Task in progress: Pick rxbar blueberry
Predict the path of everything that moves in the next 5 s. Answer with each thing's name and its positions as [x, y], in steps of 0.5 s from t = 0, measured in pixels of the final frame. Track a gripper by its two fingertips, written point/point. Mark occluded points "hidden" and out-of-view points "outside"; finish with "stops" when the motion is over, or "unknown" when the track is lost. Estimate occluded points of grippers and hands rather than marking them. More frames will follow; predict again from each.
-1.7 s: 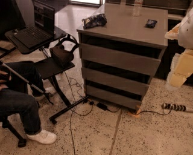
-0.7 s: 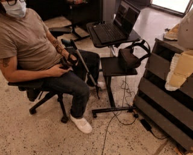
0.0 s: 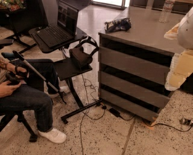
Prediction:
small dark blue RXBAR blueberry bar: hidden [135, 27] [145, 31] [156, 37] [160, 42] [165, 49] [160, 52] [140, 50] [128, 54] [130, 59] [130, 59]
robot gripper: [170, 88]/[165, 36] [171, 88]/[165, 36] [170, 88]/[165, 36] [170, 88]/[165, 36] [170, 88]/[165, 36] [170, 88]/[165, 36] [170, 88]/[165, 36] [170, 88]/[165, 36] [170, 88]/[165, 36] [170, 88]/[165, 36] [163, 84]/[162, 37]

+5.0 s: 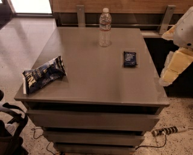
robot gripper: [163, 84]/[162, 37] [156, 74]/[165, 36] [149, 66]/[165, 37] [139, 63]/[161, 40] [127, 64]/[154, 45] [120, 65]/[149, 49] [118, 66]/[146, 53] [116, 65]/[144, 54] [115, 64]/[142, 54] [111, 63]/[138, 54] [112, 62]/[139, 55]

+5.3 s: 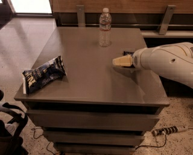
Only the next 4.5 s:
small dark blue RXBAR blueberry bar: [130, 59] [130, 59] [130, 59] [130, 59] [130, 59] [129, 59] [125, 60] [124, 57] [127, 49] [131, 40]
robot gripper: [113, 62]/[140, 56] [112, 62]/[139, 57] [111, 62]/[138, 58] [113, 62]/[138, 59] [114, 61]/[137, 58] [117, 60]/[134, 58] [119, 60]/[130, 58] [118, 57]/[130, 56] [121, 49]/[133, 48] [125, 40]/[136, 39]

